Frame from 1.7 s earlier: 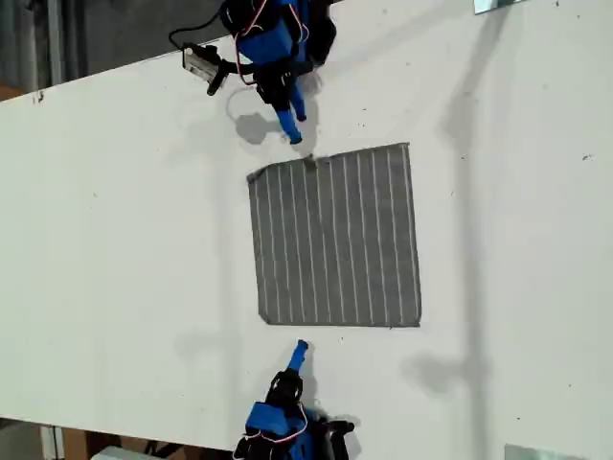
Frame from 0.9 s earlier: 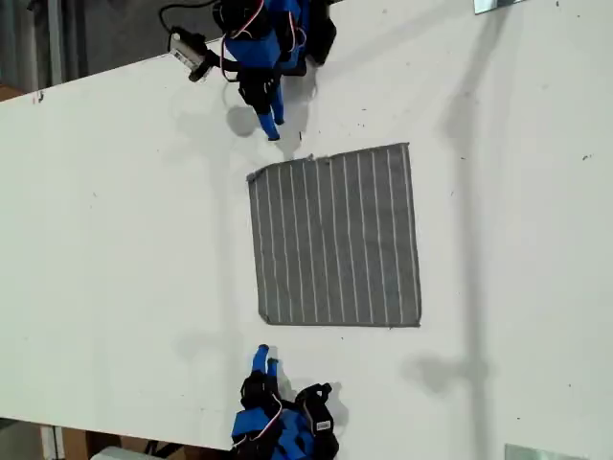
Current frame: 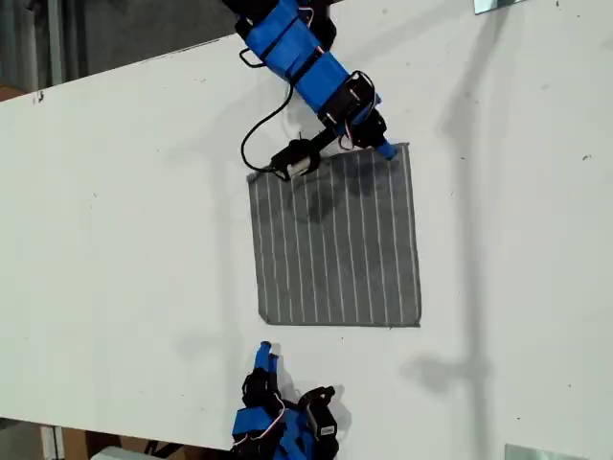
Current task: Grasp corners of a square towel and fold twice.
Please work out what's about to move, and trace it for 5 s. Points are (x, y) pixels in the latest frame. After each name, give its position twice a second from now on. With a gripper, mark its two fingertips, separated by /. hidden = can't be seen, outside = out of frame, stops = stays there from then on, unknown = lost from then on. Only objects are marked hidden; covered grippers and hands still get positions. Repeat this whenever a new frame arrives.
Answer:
robot's left gripper: (270, 345)/(273, 352) (271, 344)/(274, 352) (273, 344)/(276, 351) (307, 352)/(308, 359) (370, 333)/(364, 348) (414, 314)/(402, 328) (416, 311)/(403, 324) (423, 301)/(422, 302) (430, 299)/(429, 300) (430, 304)/(429, 304) (365, 300)/(365, 300)
robot's right gripper: (359, 115)/(378, 144) (381, 135)/(401, 161) (390, 154)/(391, 155) (389, 156)/(389, 156) (388, 155)/(389, 156) (388, 155)/(388, 155) (388, 155)/(389, 156) (389, 156)/(390, 157) (387, 150)/(388, 151) (384, 151)/(385, 152) (325, 173)/(325, 173)

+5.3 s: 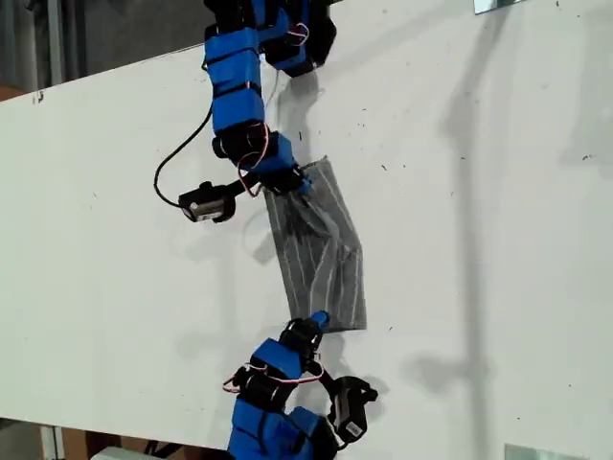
grey striped towel: (319, 249) (305, 250) (297, 254) (301, 253) (304, 250) (304, 250) (305, 250) (305, 250) (304, 245) (302, 214) (298, 177)
robot's left gripper: (327, 305)/(327, 305) (288, 312)/(288, 312) (276, 316)/(276, 316) (297, 313)/(297, 313) (322, 305)/(322, 305) (324, 307)/(324, 308) (313, 322)/(311, 333) (298, 345)/(298, 355) (300, 354)/(302, 363) (304, 352)/(306, 360) (294, 347)/(298, 357)
robot's right gripper: (297, 180)/(297, 180) (259, 186)/(259, 186) (261, 191)/(261, 192) (269, 186)/(269, 186) (298, 173)/(299, 174) (304, 174)/(305, 175) (299, 170)/(312, 192) (281, 157)/(291, 181) (287, 166)/(301, 197) (295, 136)/(295, 138) (295, 103)/(295, 104)

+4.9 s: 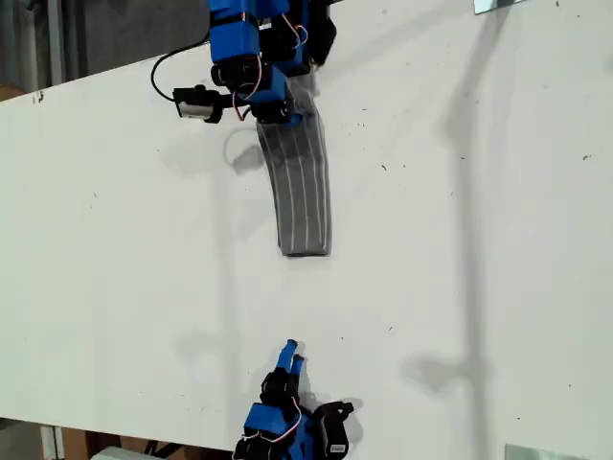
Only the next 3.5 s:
grey striped towel: (298, 174) (299, 185) (300, 195) (302, 204) (303, 209) stops
robot's right gripper: (293, 106)/(293, 107) (283, 116)/(283, 117) (277, 163)/(278, 164) (284, 197)/(285, 198) (287, 207)/(295, 218) (277, 206)/(290, 225) (298, 144)/(302, 165) (317, 121)/(316, 137)

